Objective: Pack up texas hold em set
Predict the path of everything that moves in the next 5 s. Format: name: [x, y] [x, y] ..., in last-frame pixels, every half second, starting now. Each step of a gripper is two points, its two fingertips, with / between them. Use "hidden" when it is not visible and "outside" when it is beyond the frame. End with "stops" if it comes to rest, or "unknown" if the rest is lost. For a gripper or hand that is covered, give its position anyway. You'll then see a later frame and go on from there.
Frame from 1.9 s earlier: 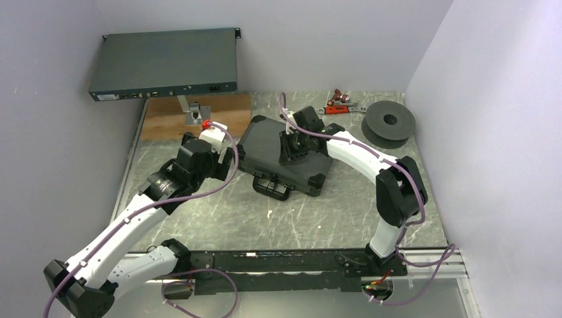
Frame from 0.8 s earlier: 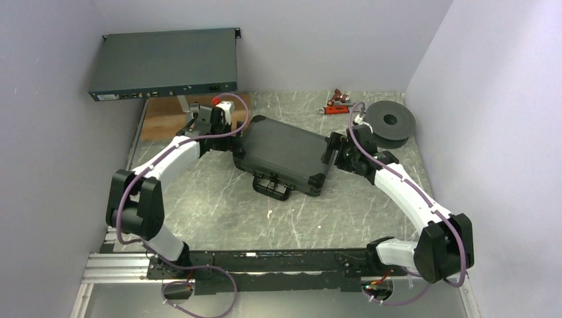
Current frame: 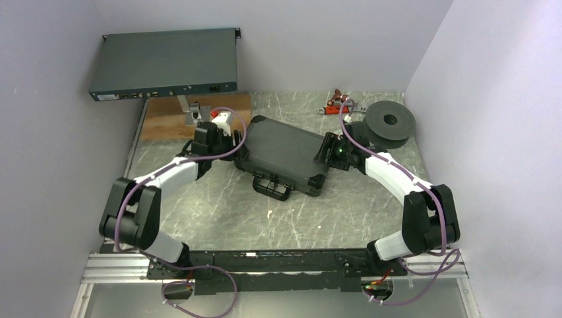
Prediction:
black poker case: [284, 156] [273, 161] [259, 166] [242, 170] [224, 175] [221, 176] [220, 176] [217, 177] [213, 177] stops
robot's left gripper: [236, 151]/[249, 152] [231, 177]/[246, 179] [244, 221]/[257, 224] [209, 184]/[235, 185] [182, 157]/[206, 151] [176, 150]/[197, 141] [172, 158]/[192, 148] [171, 179]/[193, 168] [181, 164]/[202, 156] [193, 174]/[210, 168] [206, 182]/[213, 180]
robot's right gripper: [314, 160]/[329, 165] [308, 154]/[324, 158] [277, 146]/[293, 145] [252, 148]/[267, 144] [257, 175]/[277, 167] [270, 189]/[289, 186] [262, 187]/[276, 184] [260, 180]/[273, 175] [253, 178]/[266, 172] [249, 178]/[262, 170] [255, 181]/[266, 175]

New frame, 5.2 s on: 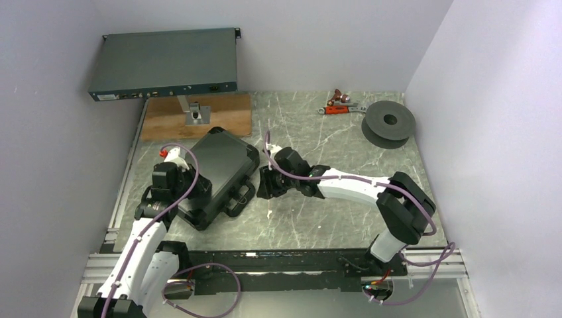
robot's right gripper: [257, 195]/[263, 193] [252, 204]/[252, 204] [250, 203]/[250, 203] [247, 201]/[247, 201] [242, 198]/[242, 198] [232, 187]/[232, 187] [234, 189]/[234, 189] [254, 196]/[254, 196] [249, 203]/[249, 203] [238, 196]/[238, 196] [233, 195]/[233, 195]

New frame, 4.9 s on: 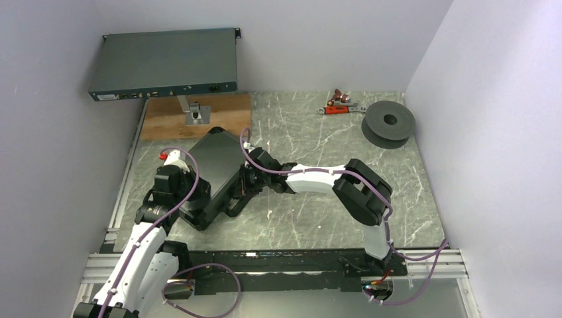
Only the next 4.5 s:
robot's left gripper: [208, 184]/[208, 184] [208, 183]/[208, 183] [207, 184]/[207, 184] [207, 184]/[207, 184] [207, 184]/[207, 184] [207, 184]/[207, 184] [207, 184]/[207, 184] [195, 180]/[206, 177] [173, 159]/[199, 155] [170, 148]/[199, 149]
robot's right gripper: [233, 195]/[234, 195] [226, 192]/[226, 192] [225, 191]/[225, 191] [226, 190]/[226, 190] [235, 193]/[235, 193] [232, 193]/[232, 193] [232, 193]/[232, 193] [231, 173]/[242, 170] [249, 157]/[273, 148] [276, 149]/[302, 143]

